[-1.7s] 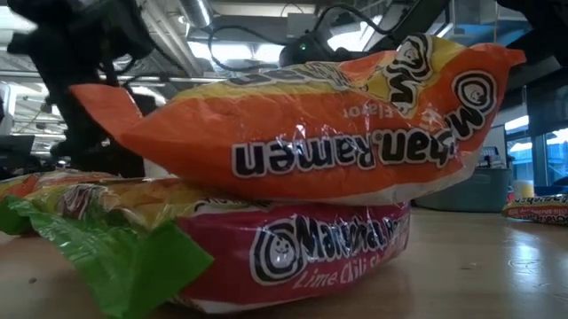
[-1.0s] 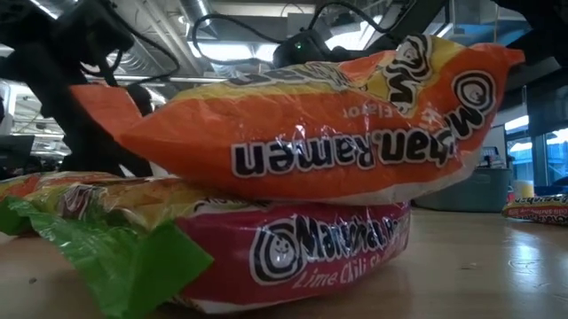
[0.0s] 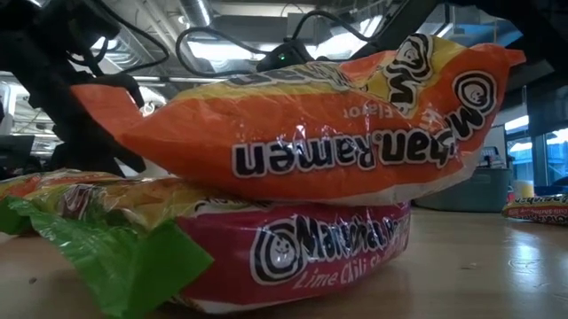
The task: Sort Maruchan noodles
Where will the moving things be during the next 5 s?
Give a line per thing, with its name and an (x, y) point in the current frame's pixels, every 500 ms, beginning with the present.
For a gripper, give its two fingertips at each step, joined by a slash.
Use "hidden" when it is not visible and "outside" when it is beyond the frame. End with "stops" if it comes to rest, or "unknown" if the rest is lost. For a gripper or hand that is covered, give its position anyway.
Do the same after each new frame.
red ramen packet: (71, 197) (71, 197) (71, 197) (71, 197) (71, 197) (75, 196) (86, 193) (82, 195) (82, 196) (84, 196) (88, 196)
robot's left gripper: (129, 185)/(143, 171) (122, 197)/(147, 180) (133, 211)/(159, 196) (156, 199)/(178, 182) (158, 198)/(180, 180) (161, 188)/(179, 168) (159, 170)/(172, 151) (144, 178)/(155, 164) (141, 183)/(149, 175) (130, 204)/(139, 193) (136, 199)/(143, 188)
robot's right gripper: (207, 189)/(214, 188) (206, 188)/(213, 187) (203, 185)/(210, 184) (195, 190)/(204, 190) (189, 186)/(199, 186) (186, 183)/(196, 184) (207, 137)/(214, 145) (239, 149)/(254, 173) (223, 178)/(245, 208) (208, 171)/(237, 205) (174, 162)/(204, 202)

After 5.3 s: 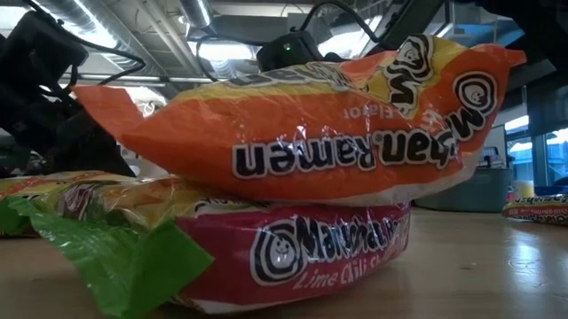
red ramen packet: (91, 196) (103, 195) (112, 195) (114, 194) (137, 190) (173, 186) (177, 186) (186, 185) (237, 144) (287, 103) (320, 71)
robot's left gripper: (136, 199)/(143, 188) (138, 196)/(142, 184) (130, 204)/(132, 195) (134, 207)/(138, 201) (140, 201)/(146, 194) (145, 197)/(150, 188) (146, 195)/(151, 187) (151, 186)/(158, 176) (164, 146)/(170, 127) (166, 138)/(173, 116) (208, 90)/(212, 52)
robot's right gripper: (171, 159)/(200, 199) (189, 147)/(215, 180) (206, 186)/(237, 211) (177, 170)/(204, 205) (155, 127)/(176, 168) (163, 143)/(179, 168) (166, 148)/(179, 170) (173, 152)/(185, 167) (229, 118)/(236, 126) (299, 85)/(302, 92) (327, 77)/(326, 83)

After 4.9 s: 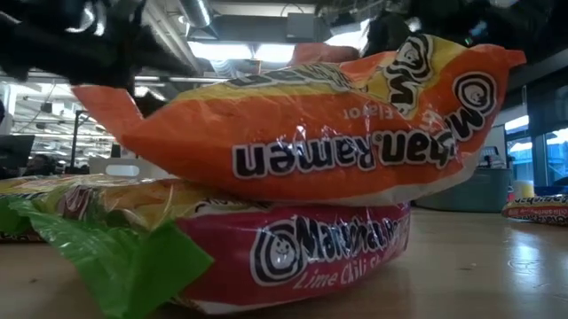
red ramen packet: (321, 72) (313, 66) (303, 57) (299, 58) hidden hidden hidden hidden hidden hidden hidden
robot's left gripper: (193, 108)/(197, 72) (267, 70)/(269, 37) (306, 79)/(307, 50) (304, 76)/(304, 64) (277, 98)/(278, 95) (286, 137)/(285, 138) (284, 167)/(283, 167) (282, 163)/(279, 168) (283, 141)/(281, 145) (295, 127)/(297, 125) (296, 122)/(298, 120)
robot's right gripper: (326, 76)/(325, 83) (320, 71)/(316, 79) (316, 66)/(313, 74) (315, 69)/(314, 81) (352, 103)/(355, 109) (357, 113)/(358, 118) (355, 111)/(357, 116) (348, 107)/(350, 112) (337, 117)/(340, 119) stops

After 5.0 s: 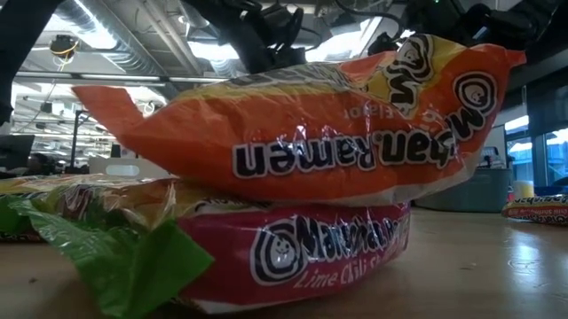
orange and yellow ramen packet: (44, 209) (44, 209) (44, 209) (44, 209) (44, 209) (44, 209) (44, 209) (53, 209) (67, 210) (80, 208) (93, 206)
robot's left gripper: (296, 122)/(298, 120) (298, 122)/(298, 122) (302, 139)/(302, 139) (310, 143)/(310, 143) (315, 72)/(315, 72) (288, 86)/(288, 85) (212, 103)/(212, 103) (92, 163)/(91, 163) (58, 202)/(58, 202) (62, 186)/(61, 186) (91, 181)/(90, 181)
robot's right gripper: (335, 113)/(339, 115) (335, 113)/(339, 115) (335, 114)/(339, 116) (335, 113)/(339, 116) (335, 105)/(337, 117) (343, 99)/(339, 121) (287, 79)/(287, 114) (154, 96)/(171, 142) (164, 180)/(187, 187) (246, 147)/(258, 145) (233, 128)/(249, 167)

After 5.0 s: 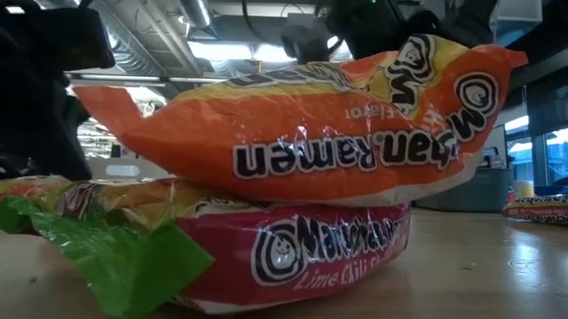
orange and yellow ramen packet: (93, 206) (101, 206) (109, 206) (135, 198) (154, 183) (167, 181) (169, 182) hidden hidden (223, 99) (217, 98)
robot's left gripper: (91, 181)/(90, 181) (90, 213)/(89, 213) (99, 212)/(99, 212) (117, 201)/(116, 201) (110, 200)/(109, 200) (119, 188)/(119, 187) (125, 183)/(125, 183) (175, 170)/(175, 166) (206, 83)/(208, 61) (221, 100)/(217, 74) (220, 104)/(213, 74)
robot's right gripper: (233, 128)/(249, 167) (199, 169)/(226, 208) (197, 192)/(229, 224) (159, 176)/(191, 211) (122, 116)/(151, 155) (143, 150)/(164, 171) (167, 164)/(170, 166) (238, 132)/(239, 132) (263, 118)/(261, 117) (231, 91)/(229, 89) (229, 92)/(228, 91)

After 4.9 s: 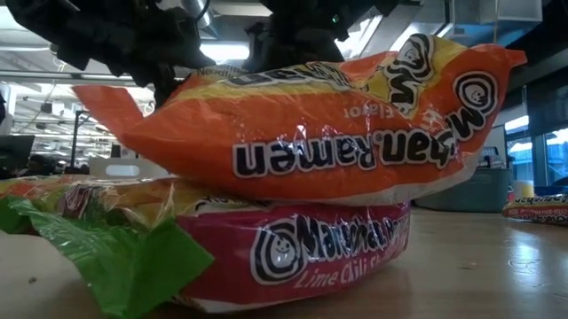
orange and yellow ramen packet: (218, 96) (214, 108) (202, 106) (191, 104) (183, 103) (174, 130) (174, 141) (177, 139) (180, 135) (189, 98) (201, 64)
robot's left gripper: (221, 100)/(214, 69) (219, 99)/(216, 90) (216, 86)/(215, 84) (198, 82)/(197, 80) (178, 80)/(178, 79) (159, 107)/(159, 107) (159, 122)/(160, 122) (168, 118)/(169, 117) (179, 125)/(180, 125) (191, 72)/(191, 71) (199, 40)/(198, 38)
robot's right gripper: (230, 93)/(229, 91) (227, 90)/(226, 89) (249, 73)/(245, 77) (328, 111)/(318, 114) (349, 159)/(341, 156) (346, 166)/(337, 162) (356, 185)/(346, 178) (362, 201)/(351, 193) (353, 196)/(341, 187) (300, 89)/(300, 92) (271, 62)/(274, 73)

